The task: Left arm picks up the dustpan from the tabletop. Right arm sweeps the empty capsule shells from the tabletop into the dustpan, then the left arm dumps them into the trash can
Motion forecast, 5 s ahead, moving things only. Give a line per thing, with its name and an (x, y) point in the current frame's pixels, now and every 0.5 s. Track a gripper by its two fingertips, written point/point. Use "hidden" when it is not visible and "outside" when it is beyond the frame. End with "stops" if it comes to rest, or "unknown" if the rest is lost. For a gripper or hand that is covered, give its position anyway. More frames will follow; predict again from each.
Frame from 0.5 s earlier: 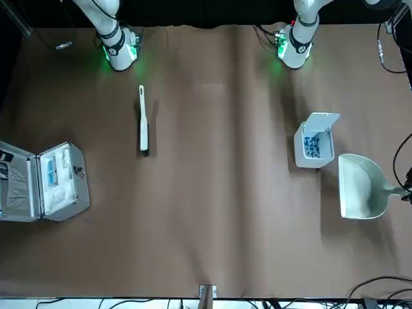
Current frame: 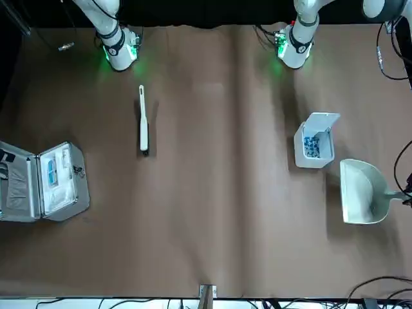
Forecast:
pale green dustpan: (369, 192) (369, 187) (368, 182) (368, 173) stops
left gripper: outside outside (30, 155)/(4, 153) (30, 151)/(3, 149) (28, 148)/(2, 146) (39, 145)/(12, 142) (46, 145)/(18, 141) (47, 148)/(19, 144) (49, 145)/(20, 143) (52, 138)/(23, 139) (52, 136)/(24, 137)
right gripper: (405, 191)/(403, 203) (402, 185)/(401, 196) (399, 179)/(398, 189) (398, 169)/(398, 179) (397, 165)/(397, 175) (397, 165)/(397, 176) (400, 163)/(402, 181) outside outside (351, 178)/(379, 170) (343, 162)/(372, 157)

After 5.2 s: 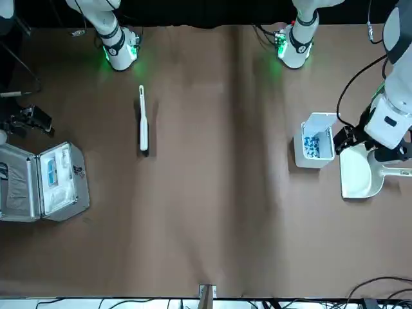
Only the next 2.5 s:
left gripper: (52, 136)/(24, 136) (55, 137)/(26, 138) (58, 137)/(28, 140) (60, 137)/(30, 141) (61, 136)/(31, 139) (61, 134)/(32, 138)
right gripper: (337, 153)/(368, 149) (339, 147)/(369, 144) (340, 142)/(370, 139) (342, 137)/(371, 135) (344, 136)/(374, 135) (346, 135)/(377, 135)

